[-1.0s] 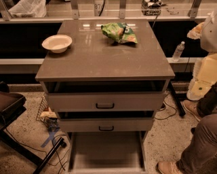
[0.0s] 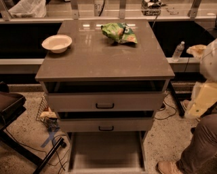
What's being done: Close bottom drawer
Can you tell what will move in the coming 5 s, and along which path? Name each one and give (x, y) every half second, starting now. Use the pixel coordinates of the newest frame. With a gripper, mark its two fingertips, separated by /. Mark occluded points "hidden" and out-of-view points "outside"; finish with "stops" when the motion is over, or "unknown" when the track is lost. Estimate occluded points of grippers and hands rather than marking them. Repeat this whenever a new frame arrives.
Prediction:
robot gripper with yellow fingers: (187, 51)/(186, 116) (186, 67)/(188, 131) (182, 83)/(184, 143) (180, 91)/(181, 151) (173, 103)/(172, 158) (165, 116)/(162, 165) (157, 131)/(154, 169) (151, 147)/(149, 170) (148, 161)/(148, 166) (147, 162)/(147, 166) (146, 167)/(146, 170)

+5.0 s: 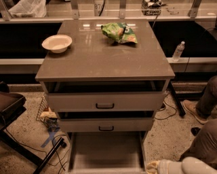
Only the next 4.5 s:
grey drawer with black handle: (107, 155) (107, 155) (107, 155) (107, 155) (107, 155) (107, 154) (107, 152) (107, 147) (107, 142) (107, 140)
robot gripper with yellow fingers: (146, 167)/(146, 170) outside outside outside outside outside (129, 171)/(129, 173) (125, 162)/(126, 164) (122, 153)/(122, 156) (121, 150)/(121, 152)

